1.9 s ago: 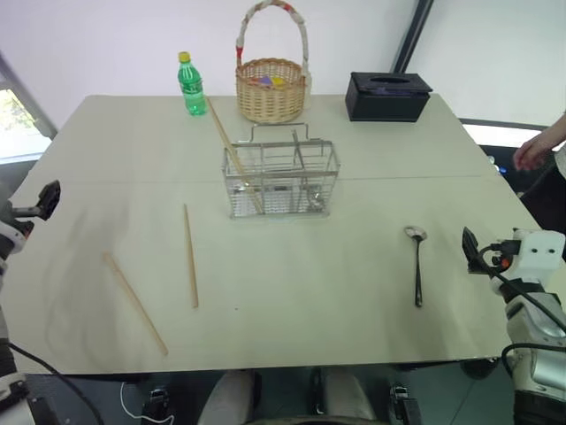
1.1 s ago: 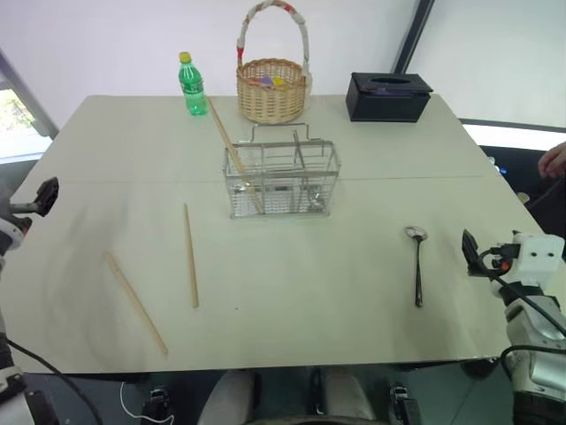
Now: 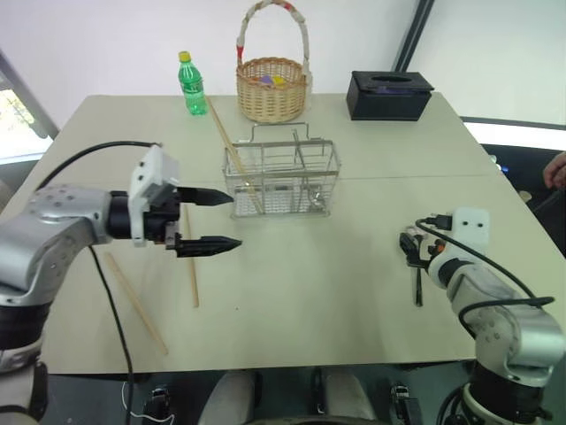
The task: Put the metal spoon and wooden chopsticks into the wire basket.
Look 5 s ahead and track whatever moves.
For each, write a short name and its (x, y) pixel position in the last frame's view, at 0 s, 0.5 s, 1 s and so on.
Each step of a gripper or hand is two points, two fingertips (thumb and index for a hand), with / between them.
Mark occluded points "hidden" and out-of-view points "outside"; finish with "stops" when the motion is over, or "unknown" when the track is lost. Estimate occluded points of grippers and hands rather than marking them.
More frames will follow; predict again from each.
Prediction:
metal spoon: (417, 263) (417, 263) (424, 243) (390, 124) (313, 86) (304, 141) (291, 175) (295, 175) (306, 174) stops
wooden chopstick: (136, 303) (136, 303) (136, 303) (131, 306) (129, 307) (129, 307) (129, 307) (133, 305) (140, 297) (135, 290) (131, 283)
left gripper: (242, 243)/(234, 199) (251, 239)/(245, 197) (251, 233)/(244, 190) (251, 220)/(241, 177) (240, 204)/(223, 163) (229, 192)/(209, 152) (220, 177)/(196, 140) (144, 130)/(99, 125) (113, 243)/(75, 252) (108, 238)/(83, 245) (104, 233)/(91, 237)
right gripper: (403, 235)/(444, 235) (395, 245)/(430, 245) (415, 226)/(429, 226) (386, 106)/(393, 105) (307, 70)/(315, 69) (287, 88)/(318, 85) (326, 54)/(372, 50) (359, 164)/(375, 116) (353, 255)/(361, 209) (350, 246)/(363, 202) (348, 237)/(365, 196)
human hand: (555, 183)/(547, 186) (556, 181)/(549, 182) (557, 181)/(550, 183) (553, 179)/(545, 181) (547, 177)/(540, 181) (545, 177)/(538, 181) (547, 178)/(539, 182) outside (557, 194)/(550, 197) stops

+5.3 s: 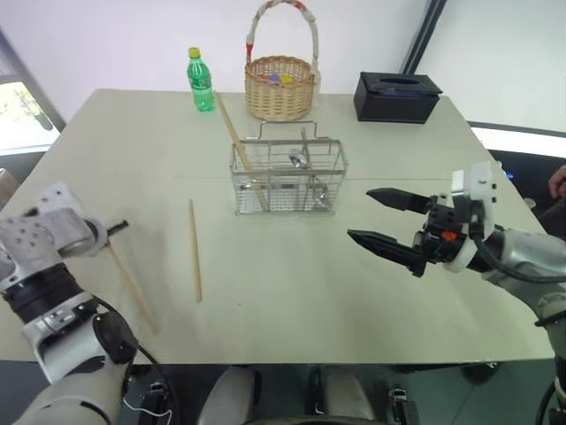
wooden chopstick: (128, 279) (136, 129) (176, 45) (222, 60) (243, 80) (253, 121) (258, 137) stops
wooden chopstick: (196, 251) (196, 251) (196, 251) (196, 251) (196, 251) (196, 251) (196, 251) (196, 251) (196, 251) (193, 246) (157, 170)
left gripper: (101, 230)/(96, 232) (102, 90)/(97, 90) (149, 0)/(143, 0) (208, 0)/(202, 0) (237, 11)/(231, 10) (252, 45)/(226, 46) (183, 69)/(139, 71) (169, 137)/(126, 138) (203, 198)/(165, 198) (198, 206)/(180, 206) (132, 125)/(127, 125)
right gripper: (347, 231)/(366, 192) (344, 223)/(367, 186) (346, 220)/(373, 186) (356, 226)/(386, 194) (356, 220)/(388, 189) (355, 213)/(387, 184) (355, 213)/(385, 183) (353, 213)/(381, 183) (351, 219)/(378, 190) (353, 223)/(381, 194) (353, 217)/(381, 188)
human hand: (561, 193)/(554, 197) (563, 196)/(557, 199) (564, 198)/(559, 200) (563, 196)/(557, 199) (562, 194)/(557, 197) (562, 188)/(555, 187) outside (557, 130)/(547, 127) outside outside outside

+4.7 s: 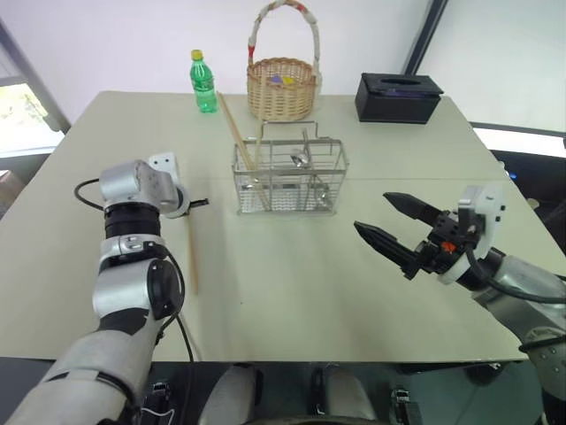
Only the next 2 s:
wooden chopstick: (191, 243) (134, 122) (203, 97) (243, 118) (252, 139)
left gripper: (189, 202)/(184, 202) (94, 73)/(88, 74) (182, 24)/(177, 24) (246, 41)/(218, 42) (256, 61)/(215, 65)

